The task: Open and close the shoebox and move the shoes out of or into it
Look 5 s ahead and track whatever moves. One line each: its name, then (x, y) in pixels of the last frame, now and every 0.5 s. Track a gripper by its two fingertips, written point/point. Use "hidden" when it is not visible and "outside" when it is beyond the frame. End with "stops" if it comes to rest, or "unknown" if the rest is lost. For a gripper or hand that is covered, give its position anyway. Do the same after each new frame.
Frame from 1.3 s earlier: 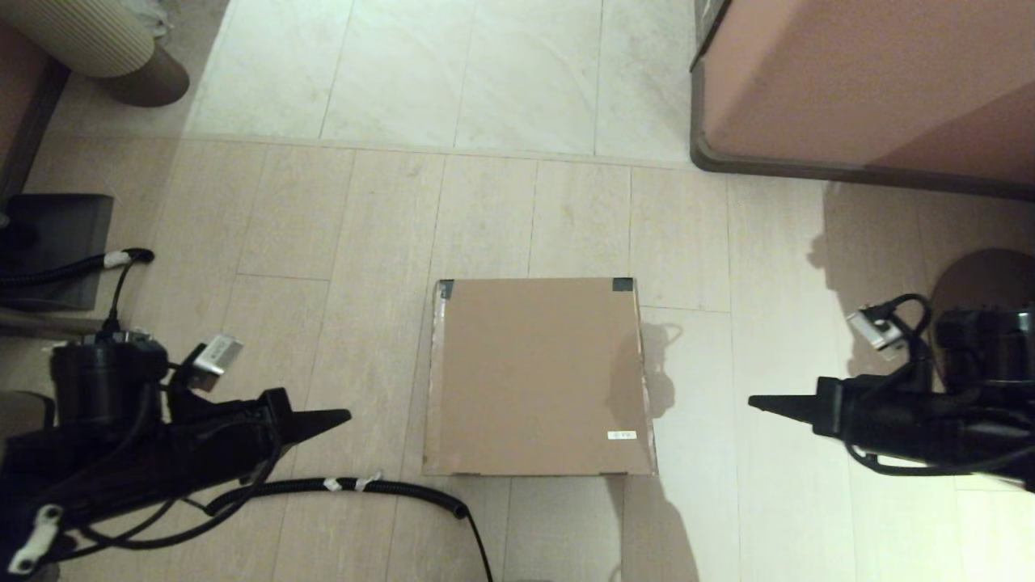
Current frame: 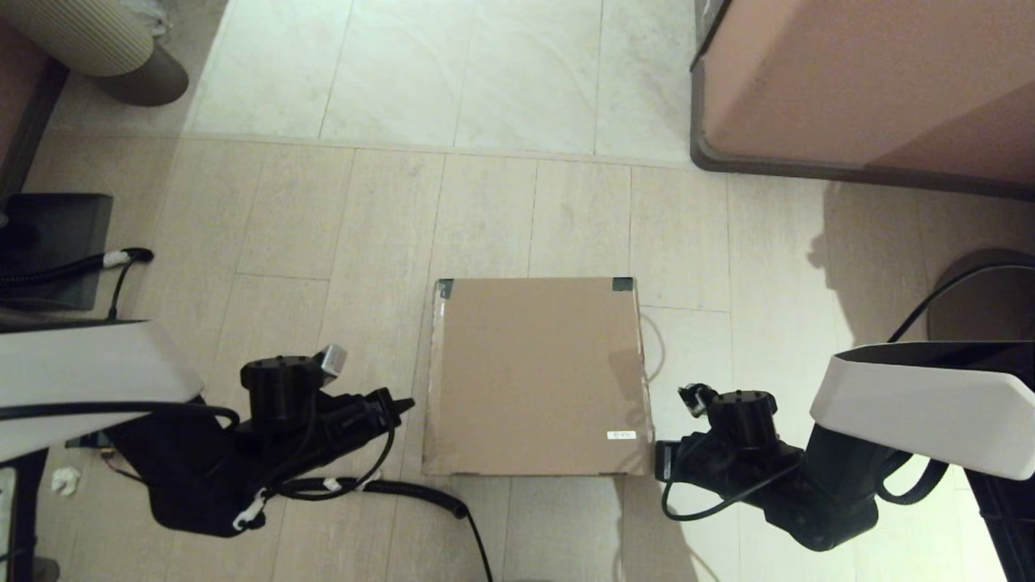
brown cardboard shoebox: (539, 378) (534, 376) (531, 374) (531, 369) (527, 360) (522, 350) (517, 341) (515, 339) (514, 336) (505, 297) (491, 238)
robot's left gripper: (407, 414)/(408, 413) (416, 423)/(417, 422) (384, 391)/(385, 391) (367, 382)/(369, 382) (366, 361)/(367, 360) (356, 349)/(357, 346) (356, 370)/(356, 367) (350, 407)/(350, 404) (372, 372)/(373, 369) (377, 310)/(377, 308) (369, 231)/(369, 228)
robot's right gripper: (646, 448)/(647, 448) (638, 445)/(639, 446) (643, 430)/(644, 431) (646, 410)/(648, 410) (648, 371)/(650, 371) (646, 329)/(647, 330) (638, 307)/(639, 308) (637, 301)/(639, 302) (637, 295)/(639, 296) (656, 276)/(658, 277) (670, 301)/(671, 302)

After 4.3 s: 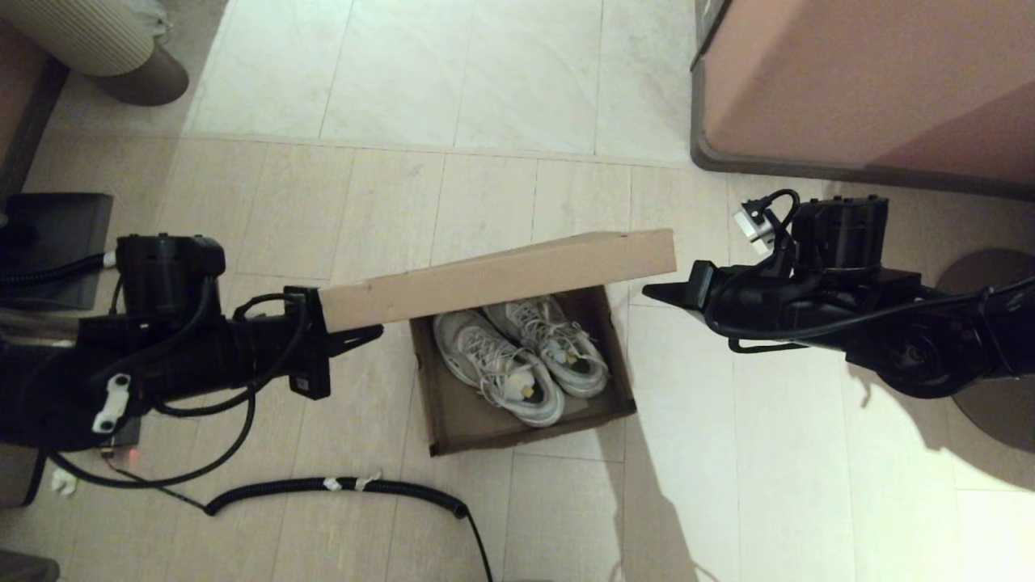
brown cardboard shoebox: (513, 331) (496, 259) (496, 251) (504, 275) (517, 286) (535, 286) (552, 286) (558, 287) stops
white sneaker: (500, 362) (500, 362) (500, 362) (500, 362) (506, 362) (518, 362) (530, 362) stops
white sneaker: (545, 335) (545, 335) (545, 335) (545, 335) (552, 336) (566, 337) (580, 339) (585, 339) stops
robot's left gripper: (374, 340)/(374, 337) (376, 273)/(376, 271) (365, 226)/(364, 224) (342, 345)/(343, 343) (366, 339)/(368, 338) (420, 304)/(421, 303) (456, 306)/(457, 305) (451, 291)/(453, 290) (411, 275)/(412, 275) (370, 269)/(371, 267) (352, 274)/(354, 273)
robot's right gripper: (644, 287)/(645, 288) (661, 287)/(663, 287) (675, 316)/(677, 316) (678, 336)/(680, 336) (685, 355)/(687, 355) (674, 354)/(676, 354) (691, 359)/(693, 359) (692, 370)/(695, 369) (615, 390)/(648, 381) (565, 376)/(610, 359) (559, 374)/(605, 356)

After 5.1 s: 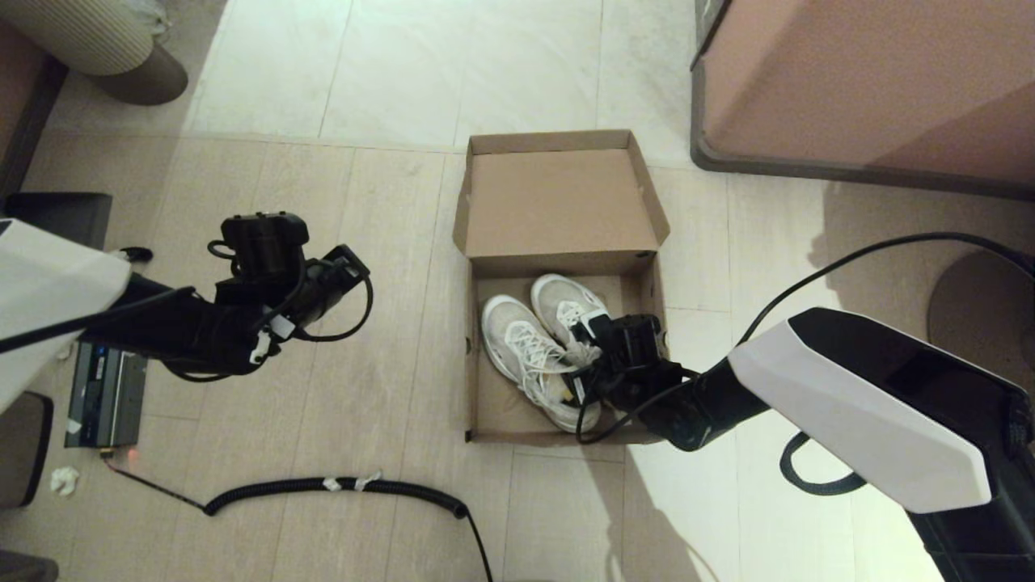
white sneaker: (539, 364) (536, 360) (533, 350) (580, 321) (686, 306) (744, 318) (742, 323) stops
white sneaker: (590, 339) (591, 340) (595, 339) (653, 316) (771, 309) (830, 325) (821, 332) (812, 340) stops
robot's left gripper: (351, 274)/(352, 273) (341, 275)/(342, 274) (336, 271)/(337, 270) (336, 270)/(337, 268) (330, 269)/(331, 268) (328, 267)/(329, 266) (344, 277)/(346, 276) (342, 272)/(344, 271) (334, 266)/(335, 265) (326, 255)/(327, 254) (317, 241)/(319, 240)
robot's right gripper: (561, 372)/(601, 356) (571, 363)/(579, 359) (570, 346)/(579, 344) (618, 314)/(628, 313) (770, 290)/(782, 291) (787, 316)/(798, 317) (781, 334)/(790, 335) (772, 350)/(804, 355) (792, 344)/(848, 352) (794, 342)/(860, 350) (771, 352)/(838, 354)

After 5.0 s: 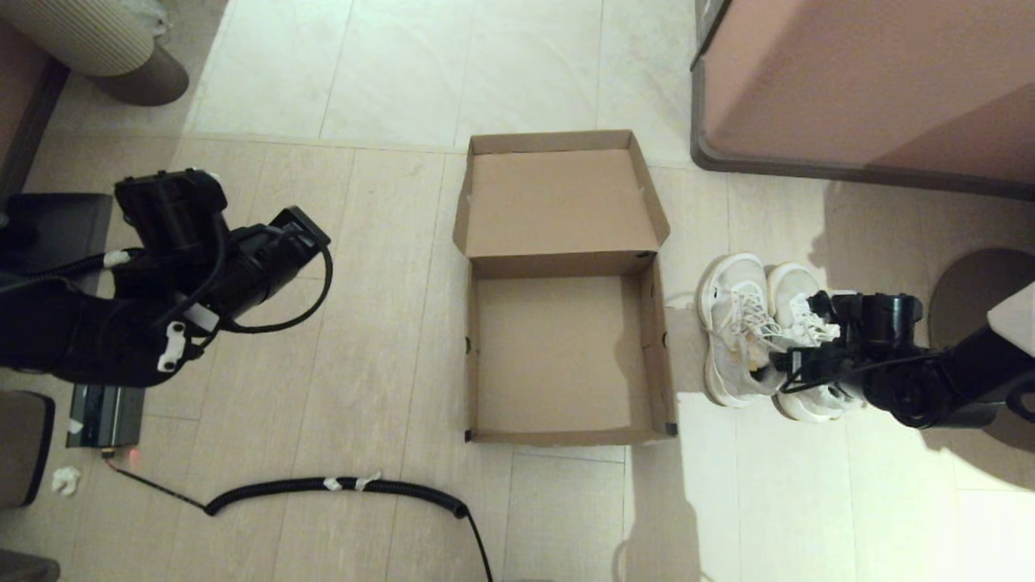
white sneaker: (739, 330) (739, 330) (738, 330) (735, 331) (733, 331) (735, 331) (738, 330) (740, 330) (758, 312) (740, 305) (649, 323)
white sneaker: (809, 341) (809, 341) (807, 341) (805, 341) (802, 341) (803, 340) (803, 339) (804, 338) (833, 325) (822, 318) (727, 328)
robot's left gripper: (317, 241)/(319, 240) (310, 245)/(311, 243) (304, 241)/(306, 240) (304, 241)/(306, 240) (308, 244)/(310, 243) (310, 241)/(312, 240) (300, 240)/(302, 239) (298, 238)/(300, 236) (294, 233)/(296, 232) (301, 249)/(303, 247) (297, 256)/(299, 255)
robot's right gripper: (771, 352)/(838, 354) (774, 371)/(843, 372) (780, 381)/(850, 381) (775, 366)/(844, 368) (760, 354)/(824, 358) (765, 357)/(807, 363) (778, 361)/(790, 362) (787, 348)/(799, 350) (819, 327)/(833, 329) (796, 304)/(810, 307) (704, 316)/(719, 315)

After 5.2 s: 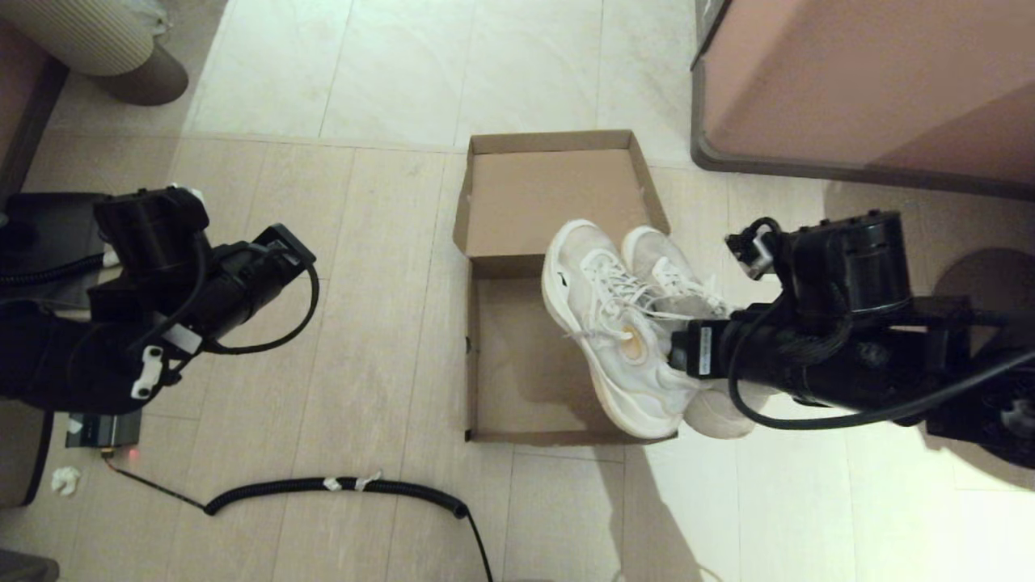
white sneaker: (613, 330) (577, 340) (563, 341) (552, 341) stops
white sneaker: (689, 331) (648, 348) (629, 349) (612, 349) stops
robot's left gripper: (298, 257)/(300, 256) (302, 256)/(304, 255) (312, 253)/(313, 252) (307, 244)/(309, 242) (307, 251)/(308, 250) (306, 251)/(307, 250) (309, 253)/(311, 252) (317, 262)/(319, 261) (310, 247)/(312, 246) (307, 238)/(309, 237) (309, 238)/(311, 236)
robot's right gripper: (673, 331)/(687, 331) (624, 346)/(638, 347) (601, 352)/(614, 353) (585, 346)/(597, 348) (570, 355)/(604, 357) (564, 371)/(616, 371) (583, 391)/(615, 389) (586, 418)/(588, 417) (582, 411)/(585, 411) (599, 404)/(601, 403) (608, 430)/(610, 429)

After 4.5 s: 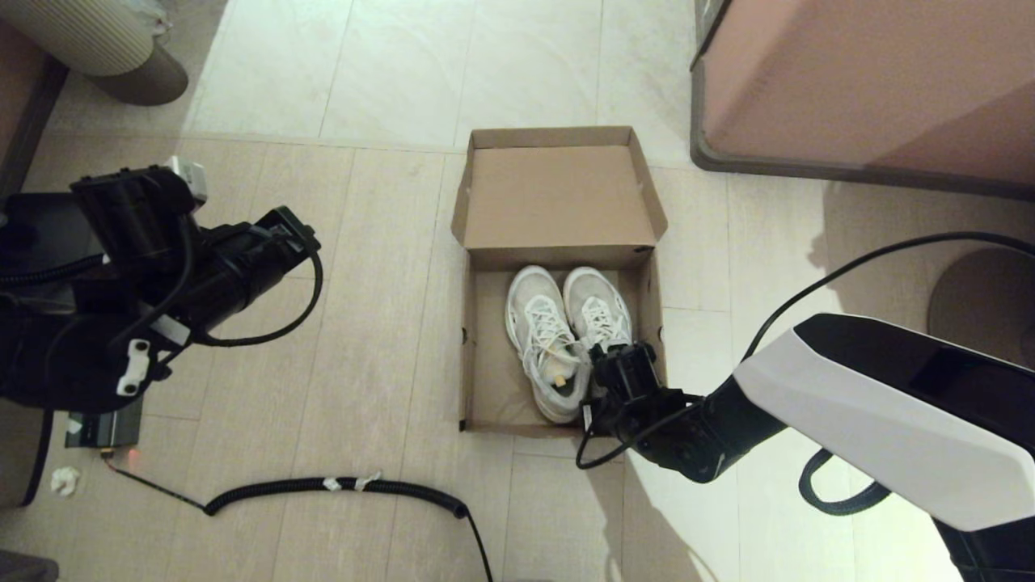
brown cardboard shoebox: (561, 283) (561, 286) (562, 289) (563, 293) (564, 296) (564, 296) (564, 296) (564, 296) (567, 297) (569, 304) (572, 319)
white sneaker: (547, 343) (547, 345) (547, 348) (548, 352) (548, 356) (548, 356) (548, 356) (548, 356) (550, 356) (549, 362) (551, 378)
white sneaker: (603, 346) (604, 349) (605, 353) (607, 357) (608, 360) (608, 360) (608, 360) (608, 360) (610, 360) (608, 370) (611, 385)
robot's left gripper: (307, 238)/(309, 237) (309, 238)/(311, 237) (306, 236)/(308, 235) (317, 200)/(318, 199) (362, 164)/(364, 162) (419, 197)/(420, 197) (449, 234)/(450, 233) (449, 259)/(450, 258) (468, 280)/(469, 280) (477, 286)/(478, 285) (472, 318)/(473, 317)
robot's right gripper: (597, 402)/(599, 402) (608, 428)/(610, 428) (610, 445)/(612, 444) (615, 431)/(617, 431) (669, 293)/(671, 294) (682, 220)/(683, 221) (698, 226)/(699, 227) (678, 249)/(679, 250) (665, 256)/(665, 257) (651, 265)/(652, 266) (654, 283)/(655, 284)

